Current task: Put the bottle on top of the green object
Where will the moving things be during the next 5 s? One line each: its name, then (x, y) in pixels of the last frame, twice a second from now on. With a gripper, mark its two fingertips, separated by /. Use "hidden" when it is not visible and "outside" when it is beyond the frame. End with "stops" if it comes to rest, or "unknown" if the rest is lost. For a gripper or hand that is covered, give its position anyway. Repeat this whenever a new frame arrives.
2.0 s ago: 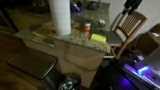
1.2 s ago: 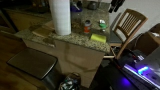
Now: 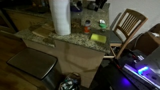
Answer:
gripper: (100, 8)/(96, 11) (101, 11)/(98, 12) (103, 14)/(100, 14) (94, 24)/(91, 27) (93, 24)/(89, 27) (93, 27)/(88, 30) (91, 23)/(87, 26) (91, 23)/(86, 25) (88, 23)/(83, 26) (89, 23)/(84, 26) (89, 25)/(85, 26)

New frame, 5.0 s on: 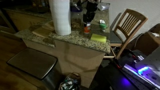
white bottle with orange label: (87, 27) (93, 24) (100, 15) (102, 13) (103, 16) (104, 17) (104, 18) (105, 20) (106, 21) (107, 21) (108, 21)
gripper: (89, 25)/(85, 26) (94, 22)/(91, 23) (102, 12)/(99, 12) (104, 12)/(100, 12) (105, 14)/(101, 15) (106, 16)/(102, 16) (106, 17)/(102, 17) (107, 19)/(103, 19) (107, 19)/(102, 19) (107, 19)/(102, 19) (110, 19)/(105, 19)

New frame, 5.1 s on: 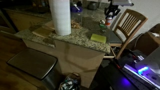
white bottle with orange label: (108, 21) (108, 17) (107, 13) (107, 10) (107, 11) (108, 12) (109, 11) (109, 11) (108, 11) (106, 7) (107, 7)
gripper: (111, 19)/(106, 19) (115, 16)/(111, 16) (113, 4)/(108, 3) (109, 10)/(104, 9) (110, 10)/(105, 9) (110, 10)/(105, 10) (110, 10)/(106, 10) (112, 9)/(107, 10) (110, 11)/(105, 10) (108, 4)/(103, 3) outside

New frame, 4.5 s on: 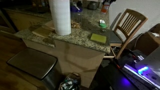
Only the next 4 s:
white bottle with orange label: (106, 7) (107, 7) (108, 7) (108, 10) (106, 17) (105, 18) (104, 20) stops
gripper: (108, 6)/(103, 4) outside outside (110, 9)/(105, 8) (108, 16)/(103, 16) (108, 17)/(103, 17) (106, 19)/(102, 18) (108, 18)/(102, 18) (115, 8)/(106, 6)

